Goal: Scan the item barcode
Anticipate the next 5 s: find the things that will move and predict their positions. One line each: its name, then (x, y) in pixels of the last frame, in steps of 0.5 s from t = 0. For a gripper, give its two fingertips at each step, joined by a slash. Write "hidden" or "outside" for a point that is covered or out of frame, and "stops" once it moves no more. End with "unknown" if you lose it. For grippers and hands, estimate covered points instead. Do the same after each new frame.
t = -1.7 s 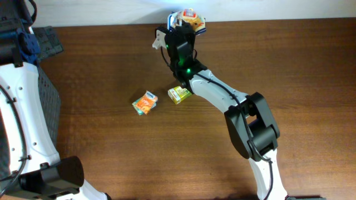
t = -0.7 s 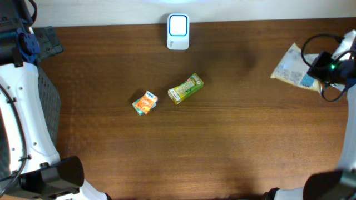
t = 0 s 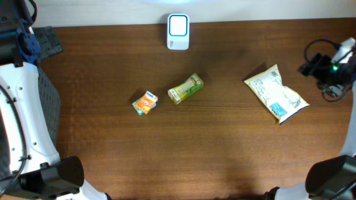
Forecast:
green drink carton: (186, 89) (186, 89) (188, 86) (192, 81) (192, 81) (192, 78) (187, 60) (183, 38) (179, 16) (182, 19) (186, 18)
robot's right gripper: (295, 67)/(314, 80) (163, 80)/(178, 77) (176, 103)/(189, 102) (192, 81)/(209, 79) (188, 91)/(205, 89) (193, 90)/(195, 90) (198, 64)/(198, 64) (186, 75)/(187, 75) (187, 22)/(187, 21) (200, 16)/(200, 15) (195, 22)/(195, 21)

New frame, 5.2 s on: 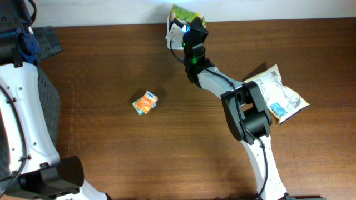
white snack bag: (276, 94) (276, 94) (277, 95) (278, 95) (280, 95) (283, 95) stops
green drink carton: (187, 17) (216, 15) (248, 83) (246, 98) (252, 97) (257, 96) stops
orange tissue pack: (146, 102) (146, 102) (146, 102) (146, 102) (146, 102) (146, 102) (147, 104) (149, 105) (152, 107) (154, 111) (156, 115)
robot's right gripper: (196, 21)/(196, 20) (230, 37)/(231, 36) (243, 104)/(247, 104) (222, 87)/(231, 86) (243, 97)/(252, 96) (165, 89)/(177, 89) (149, 97)/(154, 94) (187, 97)/(188, 97) (152, 102)/(162, 94) (164, 96)/(164, 96) (156, 102)/(173, 100)

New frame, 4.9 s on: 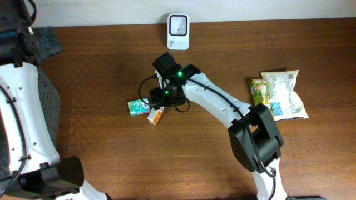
orange tissue pack: (156, 114) (157, 117) (161, 119) (170, 119) (169, 117) (184, 92) (199, 67) (201, 74) hidden hidden hidden
robot's right gripper: (153, 105)/(170, 102) (152, 106)/(165, 105) (162, 112)/(170, 111) (168, 112)/(183, 112) (171, 118)/(173, 118) (182, 92)/(183, 92) (204, 68)/(204, 68) (207, 70)/(207, 70) (188, 11)/(188, 11) (182, 23)/(182, 23) (187, 24)/(187, 23)

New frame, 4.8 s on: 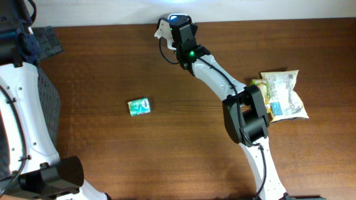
teal tissue pack: (139, 107) (139, 107) (139, 107) (139, 107) (142, 109) (150, 114) (154, 114) (154, 114) (155, 118) (192, 55) (202, 43)
robot's right gripper: (184, 23)/(184, 23) (214, 66)/(214, 66) (249, 102)/(259, 102) (182, 79)/(193, 77) (139, 103)/(147, 97) (150, 108)/(156, 104) (162, 98)/(169, 87) (152, 111)/(155, 105) (159, 115)/(159, 115) (197, 55)/(197, 55) (227, 44)/(227, 44)

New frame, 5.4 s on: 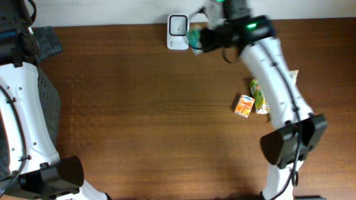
teal tissue pack: (195, 40) hidden hidden (233, 70) (248, 102) (252, 109) stops
robot's right gripper: (200, 37)/(200, 37) (183, 19)/(183, 19) (182, 18)/(182, 18) (216, 50)/(216, 50) (243, 104)/(265, 105) (235, 79)/(266, 76) (236, 87)/(270, 78) (237, 104)/(265, 104) (234, 112)/(260, 111) (241, 127)/(268, 127) (246, 125)/(274, 126)

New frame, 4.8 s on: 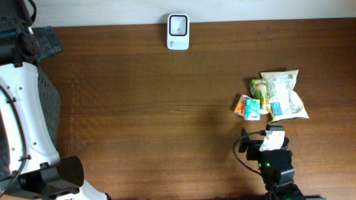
robot's left gripper: (12, 57)/(48, 43) (12, 57)/(48, 43) (12, 57)/(48, 43) (13, 57)/(48, 43) (25, 73)/(58, 59) (73, 125)/(95, 109) (75, 128)/(96, 111) (76, 132)/(98, 115) (87, 161)/(109, 145) (83, 143)/(107, 131) (84, 131)/(108, 122)
robot's right gripper: (244, 129)/(271, 129) (249, 120)/(278, 120) stops

